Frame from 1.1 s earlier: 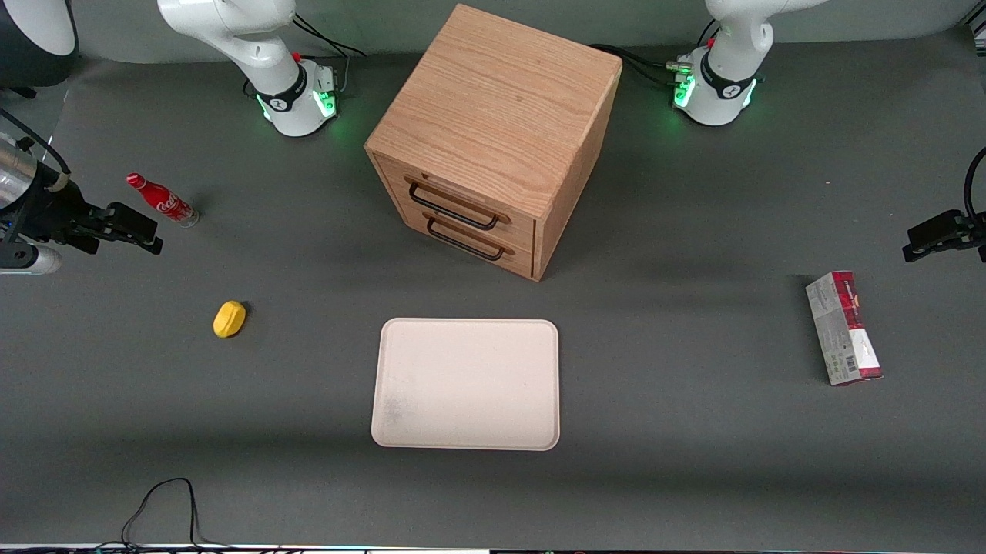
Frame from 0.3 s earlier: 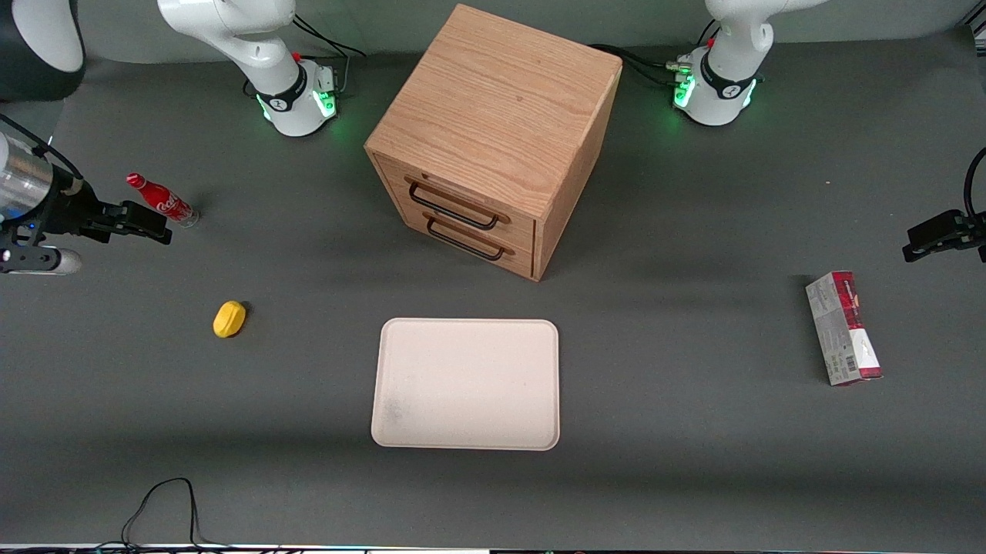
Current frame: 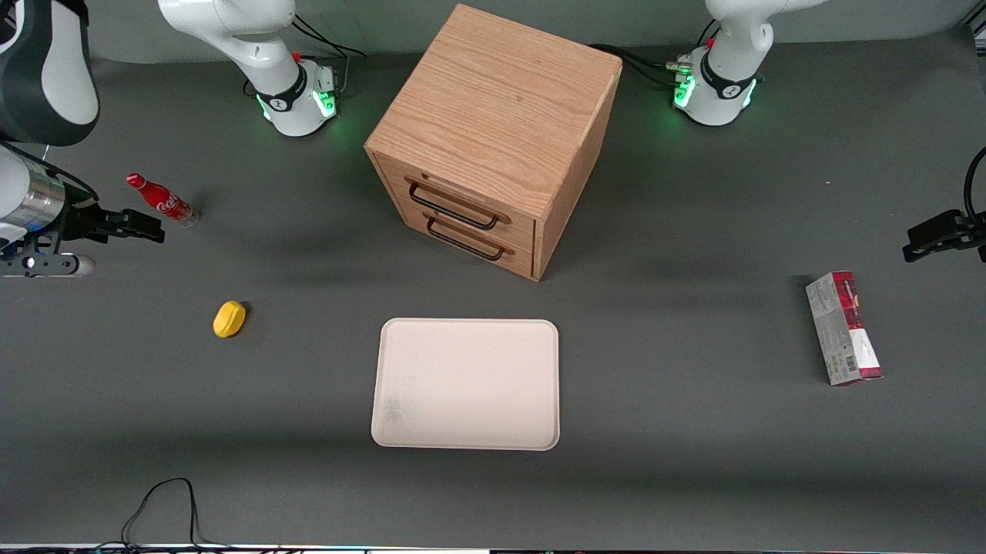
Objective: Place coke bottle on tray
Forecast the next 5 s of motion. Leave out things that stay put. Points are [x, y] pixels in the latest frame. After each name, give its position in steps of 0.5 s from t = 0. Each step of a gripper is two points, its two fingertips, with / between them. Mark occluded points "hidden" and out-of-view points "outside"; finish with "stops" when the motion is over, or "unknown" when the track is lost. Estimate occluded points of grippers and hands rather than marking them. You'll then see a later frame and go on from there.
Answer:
gripper: [110, 237]/[161, 237] [90, 206]/[134, 204] [111, 199]/[149, 197] [118, 191]/[155, 190] [117, 183]/[154, 183] [119, 182]/[156, 181] [124, 184]/[155, 183] [131, 192]/[156, 192] [135, 191]/[157, 191] stops

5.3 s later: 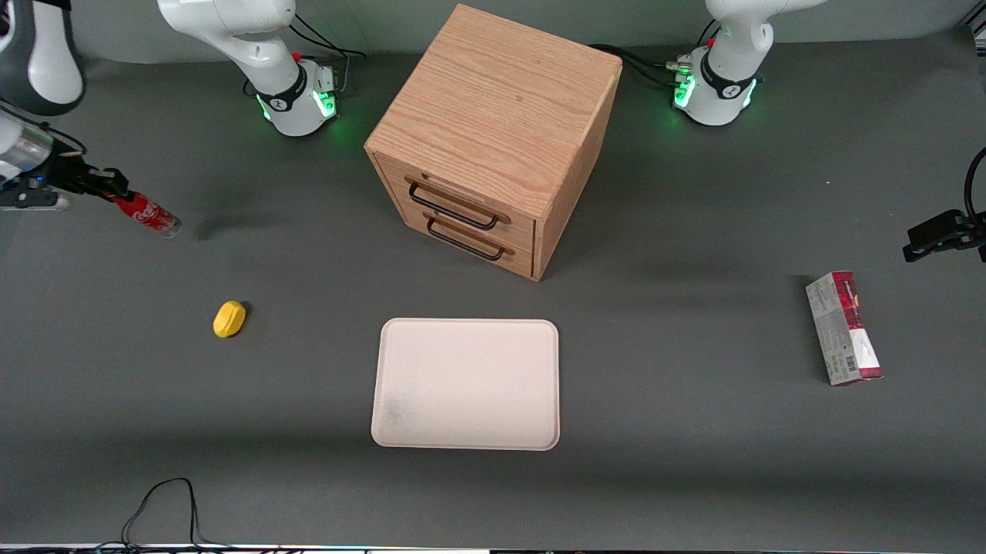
red coke bottle: [143, 211] [103, 241] [169, 282] [278, 323] [361, 374] [389, 398] [397, 402] stops
gripper: [116, 198]/[132, 198] [63, 221]/[85, 222] [120, 263]/[145, 263] [244, 302]/[268, 301] [342, 359]/[363, 358] [369, 391]/[387, 390] [371, 391]/[391, 390] [353, 397]/[399, 394] [294, 388]/[346, 389] [235, 352]/[291, 356] [112, 290]/[169, 290]

